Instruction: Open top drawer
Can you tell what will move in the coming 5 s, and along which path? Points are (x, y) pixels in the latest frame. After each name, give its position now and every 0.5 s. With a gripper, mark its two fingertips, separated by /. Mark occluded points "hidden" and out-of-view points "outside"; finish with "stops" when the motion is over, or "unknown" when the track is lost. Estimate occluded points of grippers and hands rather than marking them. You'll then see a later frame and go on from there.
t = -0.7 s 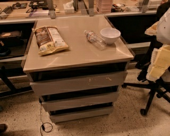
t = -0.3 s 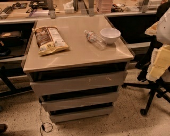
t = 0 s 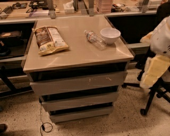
robot gripper with yellow fingers: (145, 87)/(141, 41) (126, 102)/(123, 59) (114, 108)/(113, 68) (108, 109)/(108, 71) (104, 109)/(105, 73) (100, 106)/(103, 73) (100, 102)/(103, 72) (99, 98)/(102, 71) (99, 99)/(101, 72) (99, 102)/(101, 75) (100, 105)/(101, 77)

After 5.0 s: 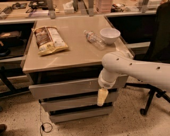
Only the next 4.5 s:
grey wooden drawer: (78, 77) (79, 81) (80, 87) (80, 92) (80, 92) (80, 92) (81, 94) (81, 95) (81, 98) (82, 100)
robot gripper with yellow fingers: (100, 105)/(101, 77) (105, 112)/(105, 81) (111, 123)/(110, 88) (116, 131)/(114, 93) (114, 128)/(112, 92) (111, 129)/(109, 94) (112, 133)/(109, 98) (118, 135)/(114, 99) (124, 135)/(119, 102) (128, 135)/(122, 105)

